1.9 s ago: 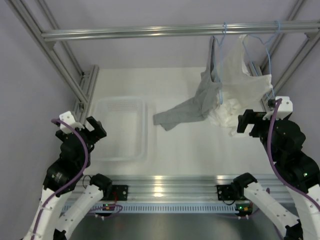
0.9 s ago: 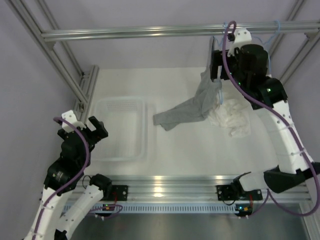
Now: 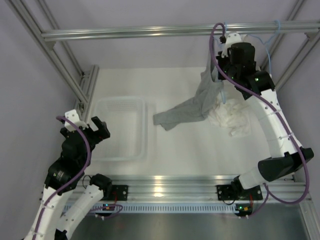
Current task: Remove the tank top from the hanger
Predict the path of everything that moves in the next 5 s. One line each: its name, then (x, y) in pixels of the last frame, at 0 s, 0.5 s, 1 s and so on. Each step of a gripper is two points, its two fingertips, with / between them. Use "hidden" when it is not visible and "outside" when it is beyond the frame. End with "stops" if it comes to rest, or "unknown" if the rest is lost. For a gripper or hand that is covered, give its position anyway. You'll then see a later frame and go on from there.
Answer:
grey tank top: (198, 100) (200, 101) (202, 103) (204, 104) (206, 113) (206, 123) (205, 126) (204, 128) (203, 128) (202, 127) (197, 119)
blue wire hanger: (220, 62) (221, 64) (224, 62) (228, 64) (229, 83) (225, 100) (222, 105) (220, 106) (219, 106) (218, 107) (218, 111)
robot's left gripper: (85, 129)/(104, 122) (85, 129)/(105, 122) (85, 129)/(104, 122) (86, 129)/(105, 122) (104, 124)/(122, 121) (177, 105)/(191, 112) (181, 86)/(194, 94) (186, 83)/(196, 90) (188, 84)/(196, 90) (191, 85)/(191, 85) (179, 72)/(179, 72)
robot's right gripper: (218, 69)/(219, 68) (221, 67)/(221, 67) (225, 61)/(225, 61) (229, 63)/(229, 63) (231, 84)/(231, 84) (231, 105)/(231, 105) (228, 111)/(228, 111) (226, 111)/(226, 111) (224, 111)/(224, 111) (223, 112)/(223, 112) (221, 116)/(221, 116)

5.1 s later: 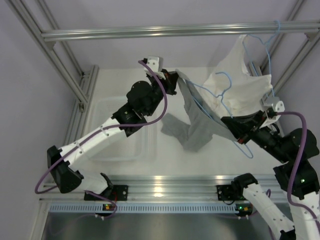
grey tank top: (196, 118) (196, 111) (195, 112) (191, 112) (192, 130) (187, 138) stops
blue wire hanger: (218, 112) (221, 106) (221, 106) (228, 101) (242, 87) (252, 71) (243, 73) (227, 98) (224, 74) (228, 62) (235, 61)
robot's left gripper: (178, 71)/(178, 71) (178, 54)/(178, 54) (185, 60)/(185, 60) (172, 57)/(172, 57) (186, 89)/(186, 89) (180, 97)/(192, 103) (155, 94)/(174, 96) (132, 96)/(153, 97) (126, 100)/(146, 100) (123, 103)/(143, 103) (125, 105)/(145, 105)
robot's right gripper: (222, 117)/(222, 117) (228, 122)/(228, 122) (224, 124)/(224, 124) (225, 128)/(225, 128) (230, 116)/(230, 116) (231, 98)/(231, 98) (228, 95)/(228, 95) (222, 119)/(222, 119) (211, 83)/(211, 83) (223, 70)/(223, 70) (224, 70)/(224, 70)

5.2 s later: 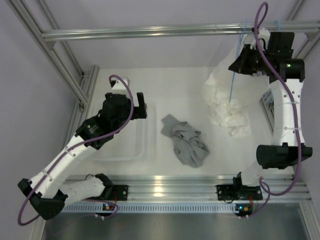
blue wire hanger: (238, 61) (235, 61) (232, 61) (229, 62) (225, 62) (221, 62) (218, 62) stops
robot's left gripper: (126, 105)/(146, 105) (127, 105)/(146, 105) (128, 105)/(147, 106) (127, 105)/(147, 106) (128, 106)/(147, 107) (127, 107)/(146, 108) (126, 108)/(145, 109) (126, 108)/(145, 109) (141, 113)/(159, 115) (172, 134)/(187, 144) (181, 137)/(193, 148)
robot's right gripper: (229, 68)/(229, 68) (225, 71)/(225, 71) (221, 72)/(221, 72) (221, 69)/(221, 69) (212, 73)/(212, 73) (210, 72)/(210, 72) (211, 77)/(212, 77) (208, 77)/(220, 80) (225, 91)/(243, 90) (243, 110)/(265, 108) (240, 114)/(261, 110)

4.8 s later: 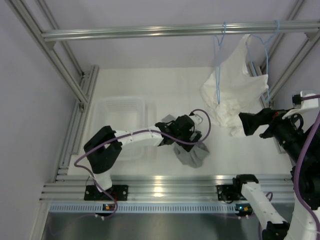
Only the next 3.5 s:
grey tank top: (186, 140) (186, 140) (176, 100) (129, 105) (124, 126) (123, 132) (122, 136) (122, 136)
robot's left gripper: (180, 134)/(192, 146) (187, 141)/(188, 141) (164, 97)/(168, 98) (119, 100)/(123, 99) (115, 122)/(118, 121) (104, 115)/(123, 110) (76, 121)/(97, 112) (75, 127)/(95, 118)
robot's right gripper: (241, 113)/(263, 109) (239, 116)/(260, 111) (241, 116)/(263, 110) (241, 115)/(264, 108) (241, 115)/(262, 107) (234, 111)/(255, 102) (259, 114)/(285, 116) (253, 119)/(278, 120)

